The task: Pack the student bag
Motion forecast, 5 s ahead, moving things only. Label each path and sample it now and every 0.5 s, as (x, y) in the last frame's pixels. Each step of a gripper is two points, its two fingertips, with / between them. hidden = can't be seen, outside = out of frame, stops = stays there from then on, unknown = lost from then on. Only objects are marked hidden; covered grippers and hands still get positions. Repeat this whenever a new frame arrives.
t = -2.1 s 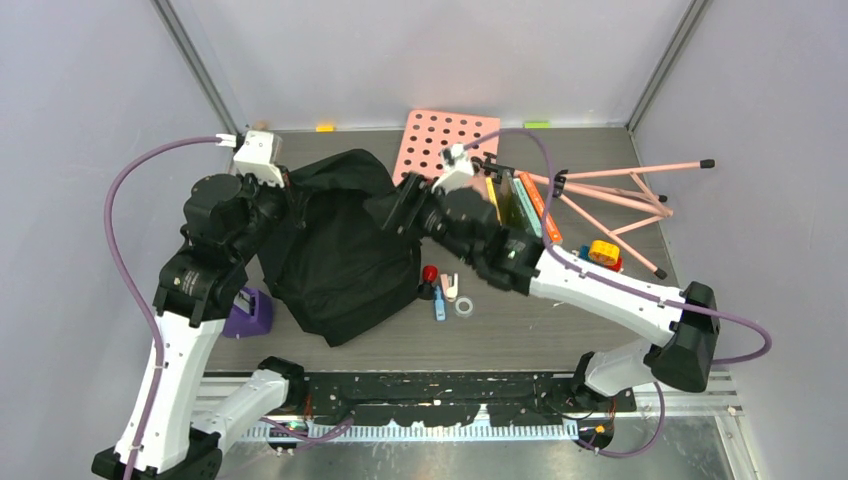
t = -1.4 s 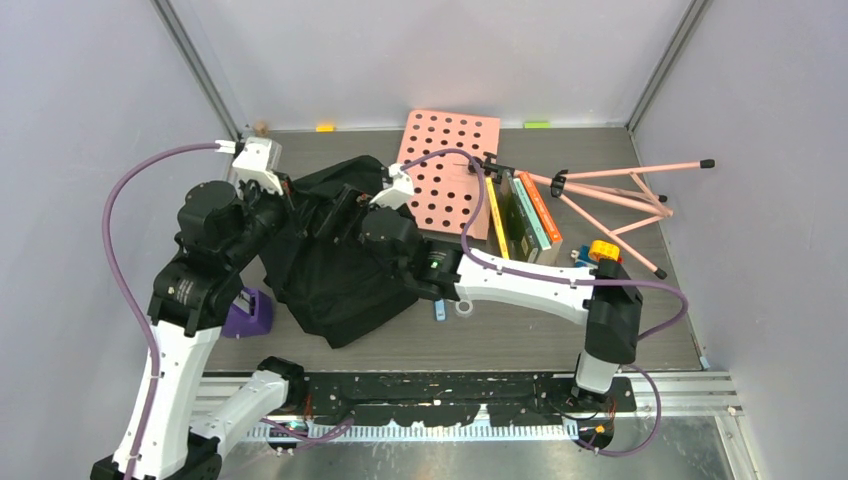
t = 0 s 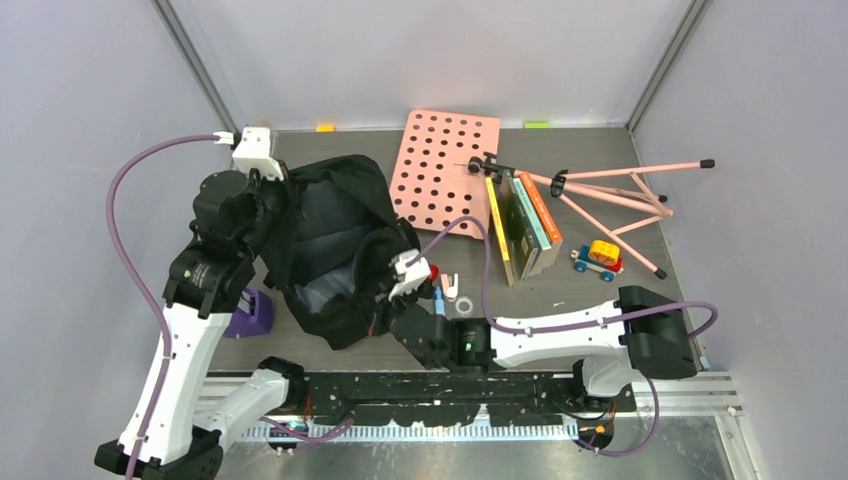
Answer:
red and black stamp: (428, 281) (428, 281) (428, 281) hidden hidden hidden (427, 272) hidden (425, 259) (426, 262) (432, 270)
robot's left gripper: (302, 181)/(303, 181) (304, 185)/(306, 185) (305, 189)/(307, 189) (305, 190)/(307, 190) (306, 190)/(307, 190) (294, 177)/(295, 177) (284, 170)/(286, 170) (262, 171)/(264, 171) (271, 182)/(273, 182) (281, 182)/(283, 182) (285, 181)/(286, 181)
robot's right gripper: (357, 295)/(357, 295) (373, 309)/(400, 296) (380, 249)/(416, 244) (356, 229)/(393, 227) (353, 227)/(357, 227) (368, 287)/(369, 287) (395, 314)/(395, 314) (394, 281)/(395, 281) (398, 289)/(428, 280) (464, 193)/(497, 192) (483, 217)/(506, 215)

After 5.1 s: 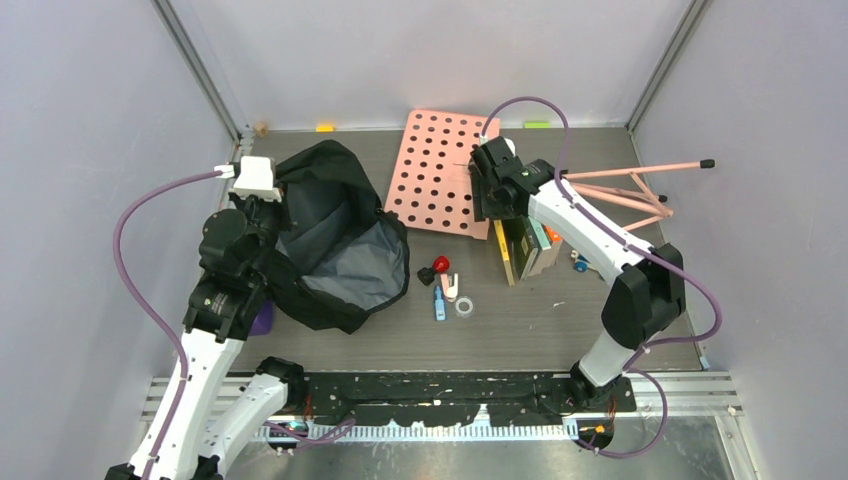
yellow book: (500, 229) (501, 231) (501, 232) (501, 242) (495, 218) (426, 190) (386, 198) (389, 237) (381, 219) (365, 212) (350, 216)
robot's left gripper: (285, 181)/(286, 181) (285, 181)/(286, 181) (285, 181)/(286, 181) (285, 181)/(287, 181) (285, 182)/(287, 182) (291, 182)/(292, 183) (302, 183)/(304, 183) (305, 180)/(307, 180) (314, 182)/(315, 182) (319, 184)/(320, 184) (322, 185)/(323, 185)
robot's right gripper: (483, 217)/(505, 214) (492, 223)/(503, 221) (497, 223)/(502, 222) (497, 230)/(502, 230) (494, 202)/(500, 201) (438, 176)/(443, 174) (396, 193)/(400, 190) (398, 228)/(402, 226) (396, 200)/(401, 202) (367, 184)/(371, 188) (368, 200)/(373, 203)

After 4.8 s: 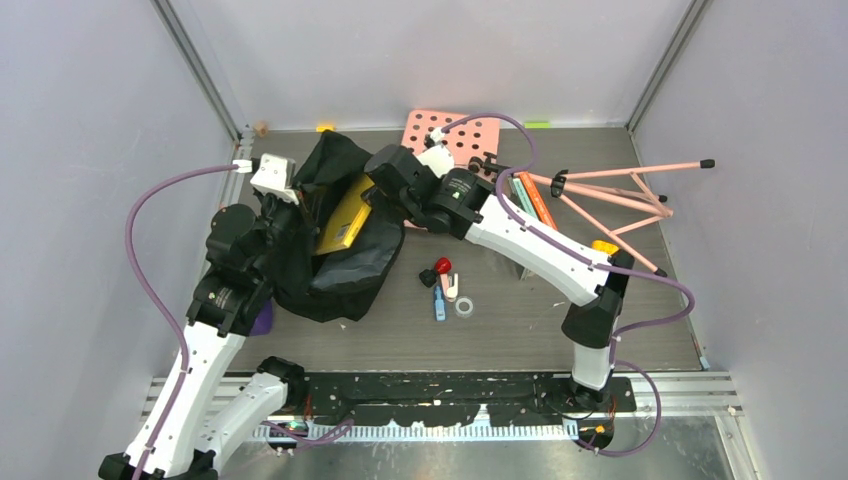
yellow book: (351, 212) (344, 225) (332, 237) (329, 240) (329, 240) (329, 240) (329, 240) (329, 240) (329, 240) (329, 240) hidden
dark green book: (518, 228) (518, 228) (518, 228) (518, 228) (518, 228) (518, 228) (517, 229) (512, 228) (501, 220) (487, 208) (432, 222)
robot's right gripper: (366, 196)/(371, 200) (358, 194)/(376, 205) (370, 187)/(395, 196) (490, 161)/(519, 167) (513, 215)/(536, 215) (518, 231)/(537, 230) (515, 232)/(529, 231) (511, 231)/(517, 231) (510, 232)/(517, 232) (508, 200)/(515, 201) (430, 243)/(437, 244)

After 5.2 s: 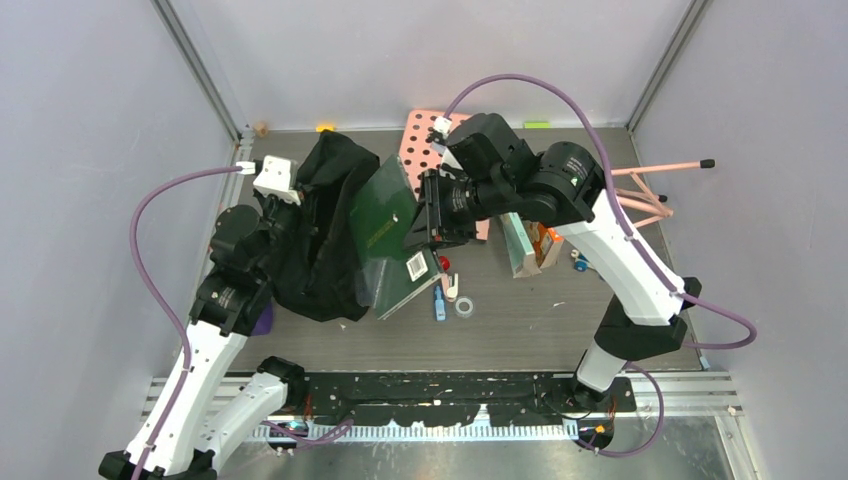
dark green book: (394, 236) (383, 207) (385, 240) (368, 222) (353, 217) (345, 224) (340, 228) hidden hidden hidden hidden
teal and yellow book: (518, 231) (509, 241) stops
robot's right gripper: (405, 246)/(412, 247) (397, 223)/(404, 224) (390, 254)/(397, 257) (377, 219)/(383, 223) (366, 212)/(371, 217) (360, 220)/(365, 224) (353, 224)/(359, 228) (351, 211)/(374, 223) (392, 193)/(422, 198) (490, 218)/(529, 217) (478, 256)/(511, 246)

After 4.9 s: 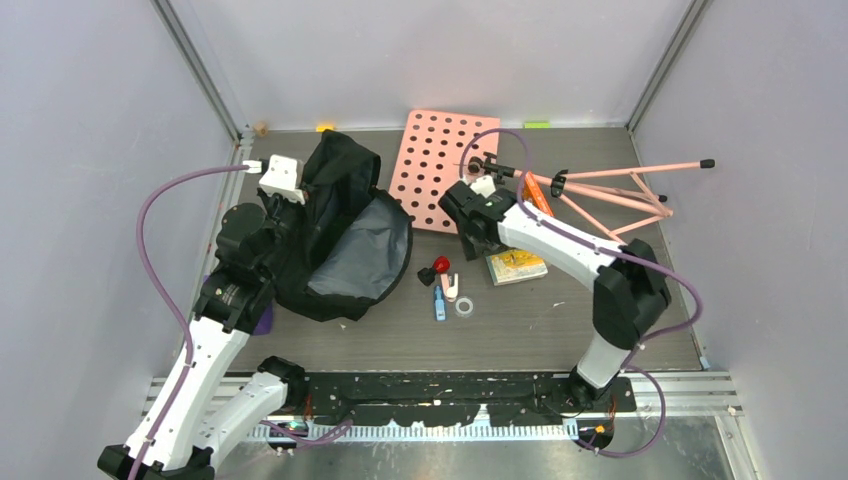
teal and yellow book: (510, 247) (511, 247) (513, 246) (510, 242) (479, 221) (448, 199) (404, 200) (375, 199) (353, 207) (349, 225) (345, 227)
robot's right gripper: (483, 253)/(517, 243) (482, 261)/(510, 250) (491, 252)/(512, 243) (499, 251)/(508, 246) (490, 232)/(499, 229) (485, 197)/(496, 196) (398, 218)/(407, 218) (370, 222)/(378, 226) (353, 187)/(358, 195) (365, 226)/(371, 232) (353, 225)/(361, 230)

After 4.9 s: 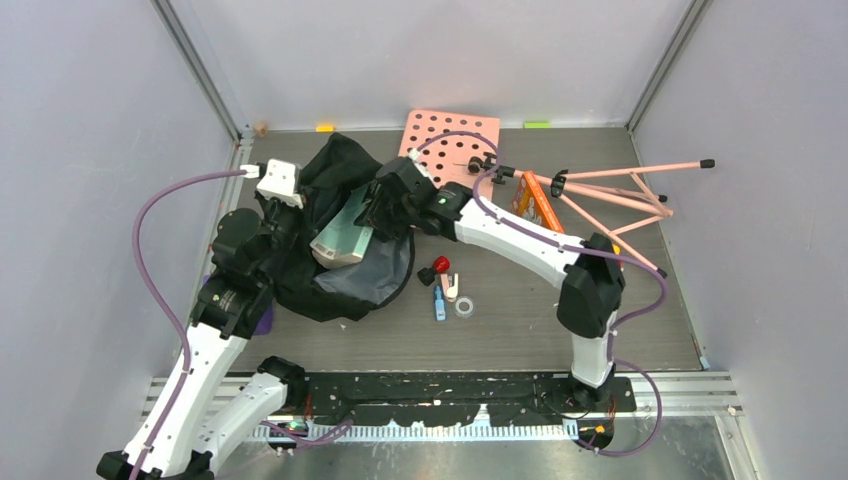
orange book: (539, 219) (539, 219) (539, 219) (539, 219) (539, 219) (539, 219) (539, 219) (538, 220) (538, 221) (512, 198) (447, 197)
robot's right gripper: (359, 223)/(367, 228) (343, 228)/(351, 232) (342, 225)/(364, 232) (342, 216)/(371, 216) (379, 205)/(416, 192) (516, 195)/(554, 194) (538, 210)/(571, 214) (534, 219)/(561, 219) (536, 221)/(545, 221) (524, 203)/(534, 205) (436, 196)/(443, 200)

